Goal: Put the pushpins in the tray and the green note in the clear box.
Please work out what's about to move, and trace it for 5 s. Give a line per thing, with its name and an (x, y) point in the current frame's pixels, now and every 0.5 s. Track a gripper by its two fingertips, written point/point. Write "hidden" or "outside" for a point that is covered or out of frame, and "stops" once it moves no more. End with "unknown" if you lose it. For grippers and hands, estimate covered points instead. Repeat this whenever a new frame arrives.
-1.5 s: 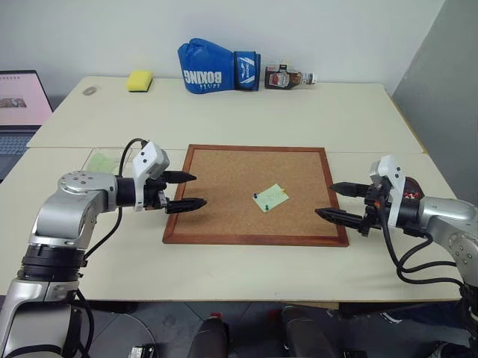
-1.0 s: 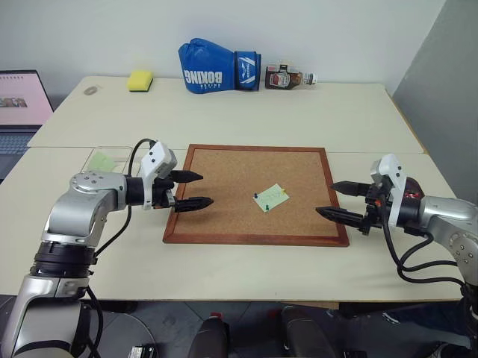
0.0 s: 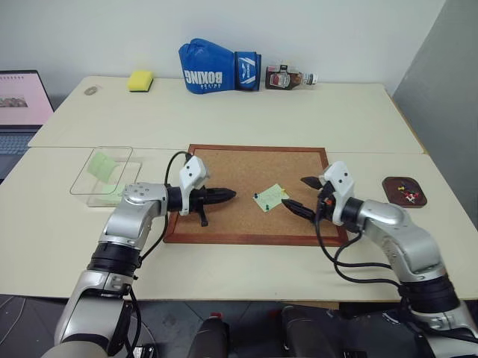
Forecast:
yellow pushpin: (283, 190) (283, 190) (283, 190) (283, 190) hidden hidden hidden hidden hidden hidden (393, 184)
left gripper: (236, 192)/(236, 195) (238, 196)/(238, 199) (240, 201)/(240, 203) (241, 202)/(241, 204) (242, 202)/(242, 204) (242, 202)/(242, 204) (239, 203)/(239, 205) stops
right gripper: (300, 179)/(281, 200) (292, 181)/(277, 196) (284, 182)/(273, 192) (281, 181)/(274, 187) (283, 173)/(279, 177) (285, 166)/(284, 168) (409, 173)/(408, 175) (403, 177)/(402, 180) (397, 183)/(394, 186) (379, 169)/(362, 179) (321, 172)/(301, 193)

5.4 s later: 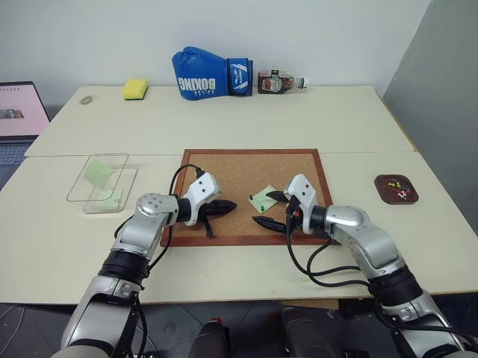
green pushpin: (262, 208) (260, 209) (259, 209) (258, 208) hidden hidden hidden hidden hidden (400, 186) (400, 186)
right gripper: (265, 195)/(252, 218) (258, 203)/(249, 219) (255, 205)/(251, 212) (267, 201)/(267, 203) (338, 182)/(337, 184) (409, 163)/(408, 165) (403, 177)/(401, 179) (401, 179)/(395, 184) (396, 167)/(385, 173) (311, 172)/(291, 190) (267, 183)/(252, 202)

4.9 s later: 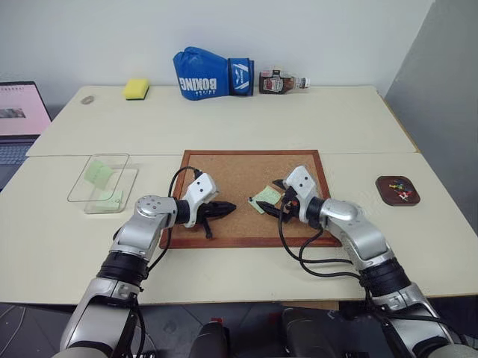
green paper note: (265, 200) (264, 200) (264, 194) (265, 189) (276, 175) (285, 166) (281, 167) (273, 171) (265, 175) (267, 177) (269, 179)
left gripper: (237, 206)/(237, 208) (235, 206)/(235, 208) (234, 206)/(234, 208) (233, 206)/(233, 208) (234, 199)/(234, 201) (244, 188)/(250, 191) (258, 179)/(267, 182) (264, 178)/(273, 182) (270, 177)/(278, 182) (274, 180)/(278, 183) (277, 184)/(280, 185)
right gripper: (272, 182)/(255, 201) (249, 188)/(237, 207) (251, 181)/(244, 193) (253, 175)/(250, 180) (265, 160)/(264, 162) (274, 150)/(273, 153) (269, 152)/(269, 154) (262, 156)/(261, 158) (254, 160)/(253, 162) (260, 158)/(260, 160) (269, 155)/(268, 157)

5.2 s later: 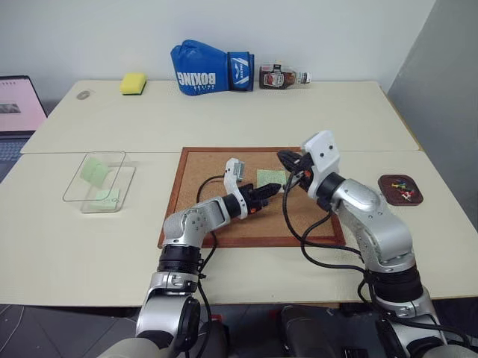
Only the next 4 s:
green paper note: (271, 181) (314, 197) (328, 201) (326, 203) (321, 196) (262, 159) (170, 129) (125, 155) (107, 166)
left gripper: (279, 185)/(282, 186) (317, 199)/(317, 201) (332, 202)/(332, 204) (329, 205)/(329, 207) (324, 198)/(324, 200) (265, 161)/(266, 163) (171, 130)/(174, 131) (120, 152)/(125, 152) (96, 161)/(111, 160)
right gripper: (278, 153)/(277, 155) (388, 165)/(386, 167) (409, 181)/(408, 184) (410, 181)/(405, 184) (410, 173)/(388, 182) (366, 162)/(337, 179) (297, 151)/(273, 179) (279, 140)/(256, 173) (273, 135)/(250, 169)

